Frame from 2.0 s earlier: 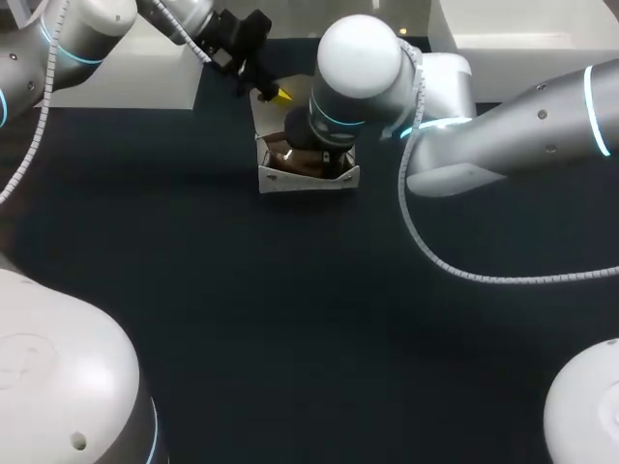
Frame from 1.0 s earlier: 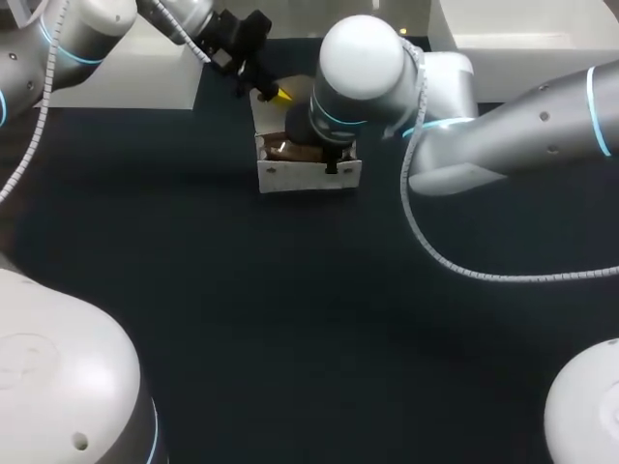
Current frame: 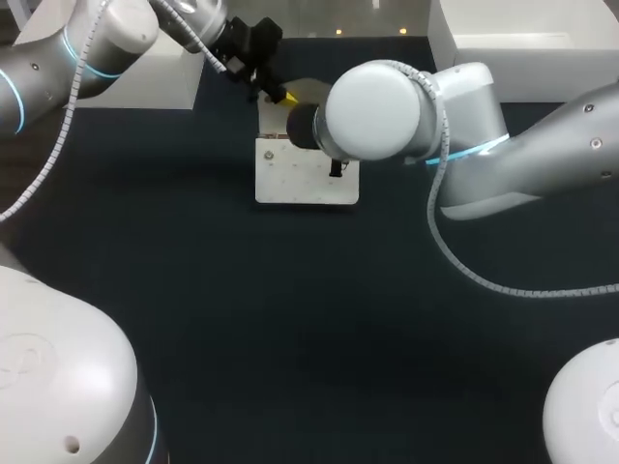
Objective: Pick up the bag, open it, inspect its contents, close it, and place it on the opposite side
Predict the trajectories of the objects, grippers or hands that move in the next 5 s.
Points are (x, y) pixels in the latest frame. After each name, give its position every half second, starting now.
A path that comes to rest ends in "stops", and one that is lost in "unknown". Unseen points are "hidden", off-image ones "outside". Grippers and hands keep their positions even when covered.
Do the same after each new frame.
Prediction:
white handbag: (308, 153) (310, 154) (310, 158) (308, 158) (306, 162) (305, 167) (304, 170) (304, 171) (304, 172) stops
robot's left gripper: (290, 96) (295, 103) (293, 116) (294, 115) (294, 122) (292, 128) (292, 132) (292, 132) (293, 134) (291, 141) (290, 153)
robot's right gripper: (334, 130) (334, 153) (333, 166) (329, 164) (327, 182) (332, 185) stops

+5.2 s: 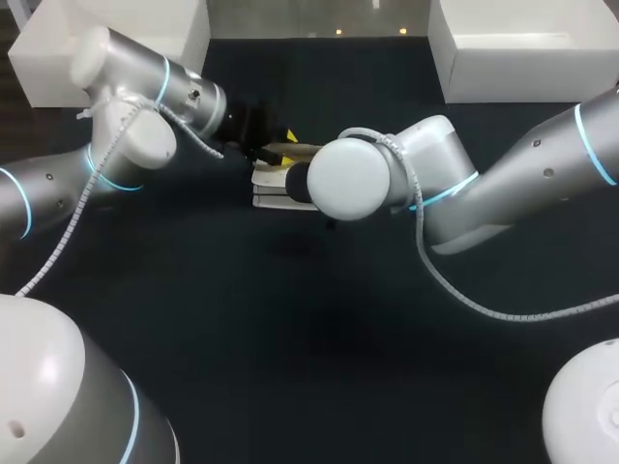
robot's left gripper: (290, 150) (288, 138) (286, 129) (286, 139) (284, 150) (284, 155) stops

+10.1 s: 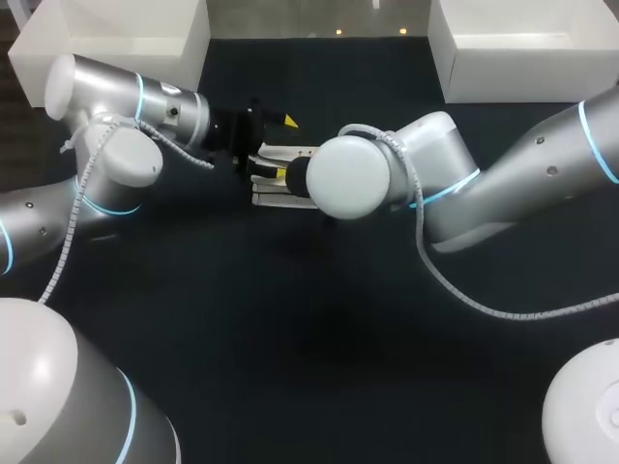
robot's left gripper: (287, 147) (271, 140) (252, 140) (252, 137) (256, 132) (253, 132) (249, 131) (243, 132) (243, 140) (252, 141) (255, 146)
robot's right gripper: (333, 178) (343, 162) (354, 141) (354, 136) (353, 127) (367, 117) (370, 118) (376, 125) (367, 145) (358, 150) (351, 154)

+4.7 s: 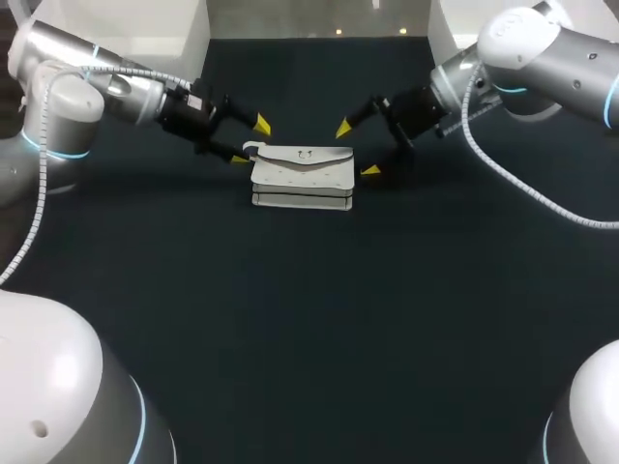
robot's left gripper: (253, 142) (257, 148) (260, 151) (261, 155) (259, 160) (262, 160) (260, 157) (263, 160) (261, 160) (265, 155) (258, 154)
robot's right gripper: (356, 153) (349, 151) (344, 152) (344, 155) (344, 165) (344, 168) (346, 165) (345, 165) (346, 167) (346, 164) (351, 167)

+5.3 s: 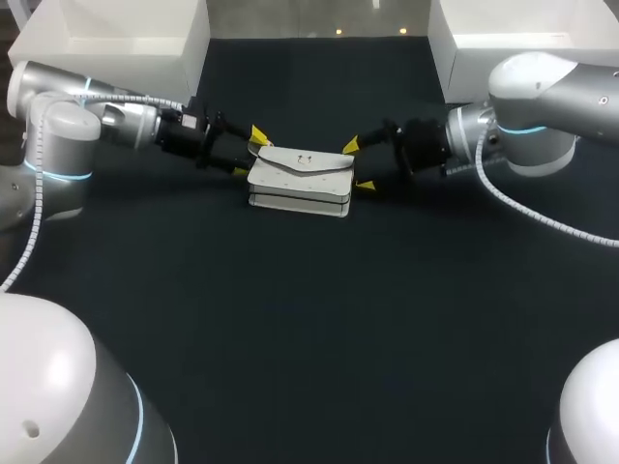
white handbag: (301, 181) (301, 181) (301, 180) (315, 175) (335, 171) (346, 169) (371, 165) (408, 160) (445, 155) (467, 148) (488, 141)
robot's left gripper: (252, 153) (234, 151) (222, 154) (214, 150) (195, 146) (195, 140) (171, 137) (153, 133) (139, 125) (136, 120) (127, 117)
robot's right gripper: (357, 169) (354, 178) (347, 188) (358, 180) (390, 170) (390, 170) (424, 158) (472, 156) (492, 154) (499, 150) (535, 138)

